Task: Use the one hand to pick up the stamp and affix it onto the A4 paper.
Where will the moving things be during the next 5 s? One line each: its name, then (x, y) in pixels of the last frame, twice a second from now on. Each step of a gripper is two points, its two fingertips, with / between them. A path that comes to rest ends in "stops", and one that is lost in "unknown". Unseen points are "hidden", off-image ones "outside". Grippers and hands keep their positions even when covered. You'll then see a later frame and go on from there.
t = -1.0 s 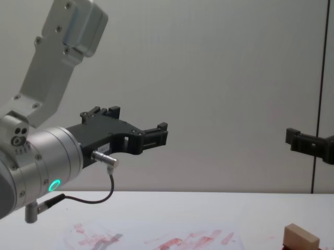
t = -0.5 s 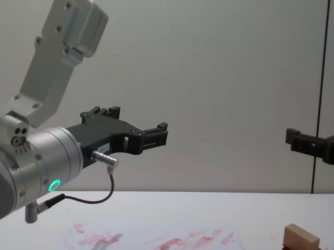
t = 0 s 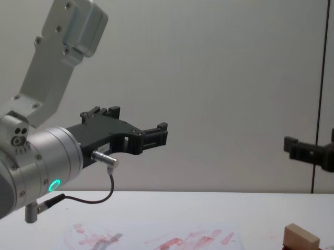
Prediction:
wooden stamp: (301, 240) (301, 240) (301, 240) (301, 240) (301, 240) (301, 237) (288, 223) (255, 203) (223, 213) (207, 228) (205, 238)
right gripper: (289, 144)/(333, 134) (286, 174)/(329, 161) (284, 204)/(325, 188) (281, 234)/(320, 215) (286, 243)/(315, 229) (294, 240)/(310, 232) (284, 225)/(298, 219) (252, 203)/(265, 197) (219, 214)/(232, 208) (202, 229)/(215, 223) (200, 239)/(213, 233)

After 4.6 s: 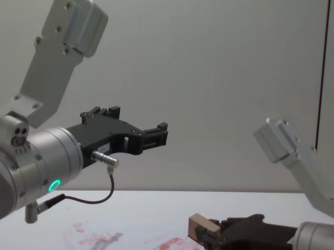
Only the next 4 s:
wooden stamp: (204, 231) (205, 240) (206, 248) (216, 222) (227, 195) (241, 178) (265, 197) (289, 215) (303, 227)
right gripper: (200, 232)/(212, 226) (201, 241)/(213, 234) (201, 249)/(213, 242) (212, 222)/(225, 216) (223, 195)/(237, 190) (237, 178)/(250, 173) (261, 197)/(274, 192) (284, 217)/(297, 211) (299, 229)/(312, 222)

